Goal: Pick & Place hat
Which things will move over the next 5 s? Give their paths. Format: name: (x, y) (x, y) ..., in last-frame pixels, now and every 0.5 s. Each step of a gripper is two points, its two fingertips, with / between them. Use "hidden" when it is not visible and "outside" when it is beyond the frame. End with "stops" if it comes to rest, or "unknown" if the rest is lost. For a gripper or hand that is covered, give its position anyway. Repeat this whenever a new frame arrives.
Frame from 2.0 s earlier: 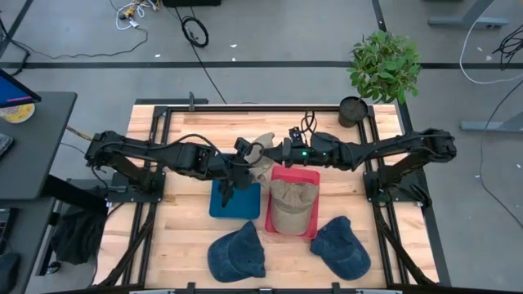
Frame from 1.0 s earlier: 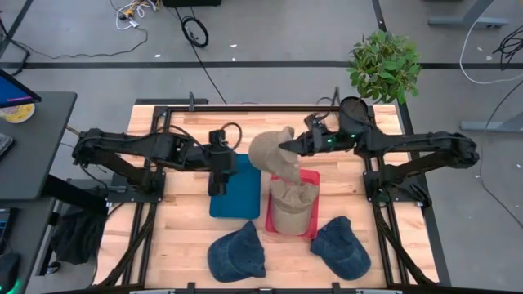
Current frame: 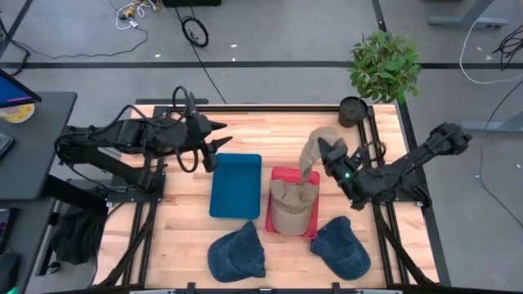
tan baseball cap: (321, 150) (309, 161) (296, 177) (292, 190) (294, 188) (304, 179) (309, 176) (311, 171) (320, 166) (324, 169) (337, 147)
robot's right gripper: (319, 138)/(319, 138) (307, 150)/(307, 150) (293, 164)/(293, 164) (292, 184)/(292, 184) (293, 183)/(293, 183) (303, 173)/(304, 173) (305, 169)/(306, 168) (302, 171)/(310, 163) (301, 163)/(318, 154) (311, 158)/(325, 148) (328, 135)/(340, 125)

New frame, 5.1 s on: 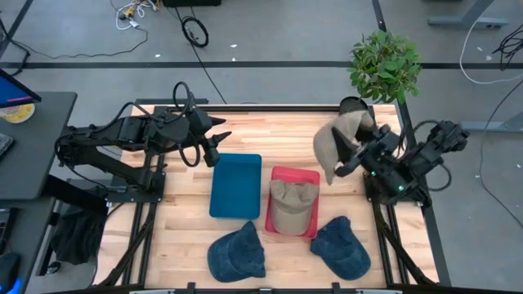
tan baseball cap: (339, 142) (342, 100) (288, 153) (282, 162) (275, 172) (273, 175) (274, 173) (275, 172) (276, 175) (278, 180) (279, 169)
robot's left gripper: (226, 121)/(231, 131) (226, 121)/(231, 131) (226, 121)/(231, 131) (235, 138)/(235, 150) (241, 151)/(235, 161) (247, 159)/(242, 167) (254, 181)/(250, 185) (255, 176)/(251, 179) (257, 145)/(255, 149) (254, 174)/(249, 176) (258, 180)/(257, 180)
robot's right gripper: (332, 128)/(344, 117) (323, 108)/(337, 90) (288, 147)/(296, 128) (279, 160)/(281, 150) (278, 173)/(278, 173) (279, 181)/(279, 181) (278, 166)/(278, 166) (281, 162)/(281, 162) (282, 163)/(282, 163) (280, 160)/(280, 160) (276, 144)/(276, 143)

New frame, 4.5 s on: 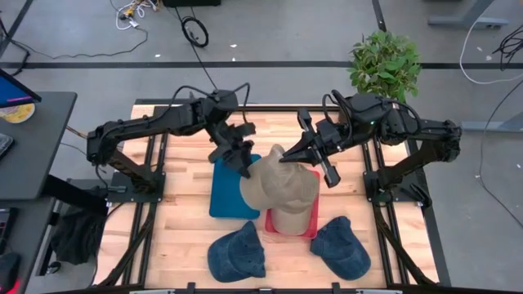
tan baseball cap: (278, 180) (279, 169) (281, 159) (288, 158) (273, 173) (285, 184) (296, 198) stops
robot's left gripper: (254, 174)/(249, 176) (258, 180)/(257, 180) (266, 174)/(266, 174) (279, 174)/(279, 174) (270, 188)/(271, 188) (284, 198)/(284, 198) (292, 212)/(292, 212) (292, 212)/(293, 212) (286, 213)/(288, 211) (287, 205)/(289, 201) (288, 197)/(289, 192)
robot's right gripper: (280, 160)/(280, 160) (276, 144)/(276, 143) (306, 114)/(305, 102) (321, 100)/(322, 90) (319, 94)/(324, 88) (315, 99)/(319, 93) (312, 103)/(316, 99) (312, 106)/(315, 101) (312, 132)/(314, 126) (315, 175)/(318, 167) (290, 188)/(292, 179)

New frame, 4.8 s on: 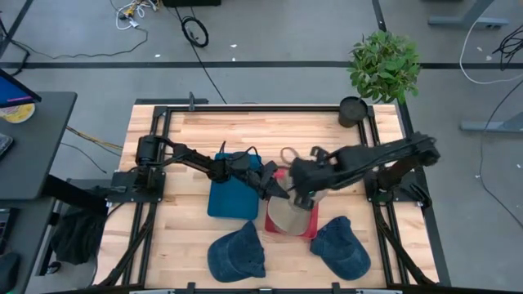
tan baseball cap: (296, 201) (292, 201) (288, 201) (285, 202) (288, 208) (290, 213) (293, 218) (292, 218) (292, 217) (292, 215) (293, 203)
robot's left gripper: (287, 201)/(289, 197) (288, 193)/(289, 188) (284, 181)/(284, 175) (276, 164)/(275, 158) (268, 158)/(262, 154) (250, 156)/(236, 158) (246, 153)/(234, 158) (246, 164)/(234, 170) (247, 163)/(235, 169) stops
robot's right gripper: (297, 183)/(300, 175) (296, 200)/(298, 193) (306, 202)/(307, 200) (306, 201)/(307, 200) (305, 201)/(307, 194) (311, 227)/(320, 221) (305, 229)/(309, 228) (317, 214)/(321, 213) (318, 216)/(324, 213) (308, 218)/(308, 218) (304, 192)/(304, 191)

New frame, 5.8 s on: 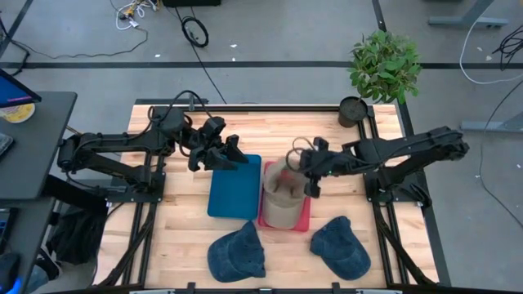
tan baseball cap: (285, 178) (284, 185) (283, 192) (285, 196) (288, 199) (292, 200) (291, 201) (293, 197) (296, 191) (294, 185) (293, 182)
tan baseball cap: (285, 201) (285, 201) (285, 201) (285, 201) (286, 201) (290, 203) (289, 204) (292, 200) (294, 193) (292, 187) (292, 185)
red plastic tray: (285, 197) (285, 197) (285, 197) (285, 197) (287, 197) (290, 199) (289, 199) (292, 196) (295, 192) (293, 187) (293, 185)
robot's left gripper: (248, 161)/(237, 167) (248, 161)/(237, 167) (248, 162)/(238, 167) (249, 162)/(238, 167) (249, 162)/(238, 168) (249, 158)/(239, 163) (249, 150)/(240, 155) (249, 148)/(240, 153) (249, 148)/(240, 153) (249, 150)/(240, 154) (246, 164)/(234, 170)
robot's right gripper: (296, 168)/(297, 167) (289, 190)/(289, 188) (287, 212)/(286, 202) (290, 191)/(290, 186) (289, 203)/(289, 203) (287, 190)/(287, 190) (290, 211)/(290, 211) (295, 200)/(295, 200) (297, 192)/(297, 192) (293, 180)/(293, 180) (326, 198)/(330, 194)

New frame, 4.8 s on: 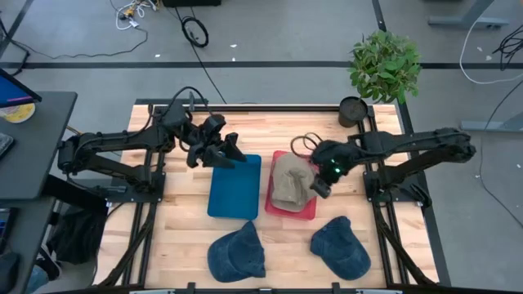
blue denim cap: (341, 248) (341, 248) (341, 248) (337, 253) (313, 234) (293, 211) (272, 189) (270, 190) (267, 191) (263, 196) (257, 203)
robot's left gripper: (246, 160)/(235, 165) (244, 173)/(231, 180) (242, 181)/(228, 188) (242, 180)/(229, 187) (247, 175)/(236, 182) (252, 176)/(243, 183) (256, 173)/(251, 181) (257, 187)/(253, 198) (258, 187)/(256, 197) (256, 188)/(256, 191) (236, 199)/(236, 199)
robot's right gripper: (309, 188)/(310, 186) (335, 212)/(346, 206) (340, 232)/(353, 227) (343, 238)/(344, 238) (321, 224)/(321, 224) (300, 188)/(300, 188) (284, 179)/(284, 179) (279, 179)/(279, 179) (277, 179)/(277, 179) (276, 183)/(276, 182) (275, 193)/(275, 189)

